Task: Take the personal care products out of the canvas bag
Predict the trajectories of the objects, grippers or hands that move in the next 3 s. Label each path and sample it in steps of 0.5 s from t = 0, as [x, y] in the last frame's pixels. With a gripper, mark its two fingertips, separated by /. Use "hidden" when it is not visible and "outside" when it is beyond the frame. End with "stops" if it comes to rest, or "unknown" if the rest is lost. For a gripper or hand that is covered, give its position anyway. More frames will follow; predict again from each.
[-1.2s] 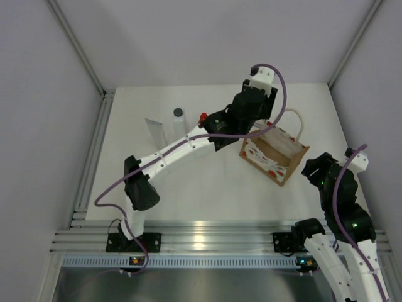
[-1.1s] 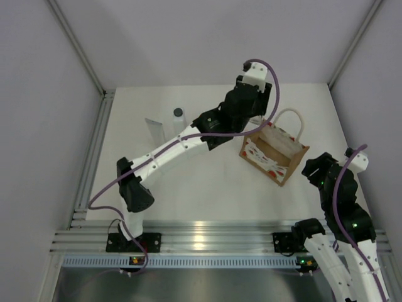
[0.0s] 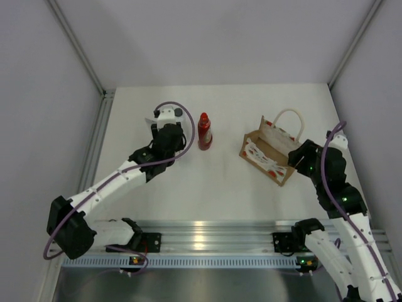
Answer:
robot's left gripper: [166, 137]/[178, 136] [175, 142]/[186, 142] [180, 139]/[191, 139] [173, 131]/[195, 129] [141, 135]/[166, 128] [111, 155]/[137, 147] [108, 164]/[133, 155]
robot's right gripper: [291, 153]/[303, 158] [288, 151]/[301, 156] [287, 150]/[303, 157] [285, 150]/[306, 156] [291, 142]/[316, 144] [305, 154]/[333, 156] [303, 158]/[331, 159]

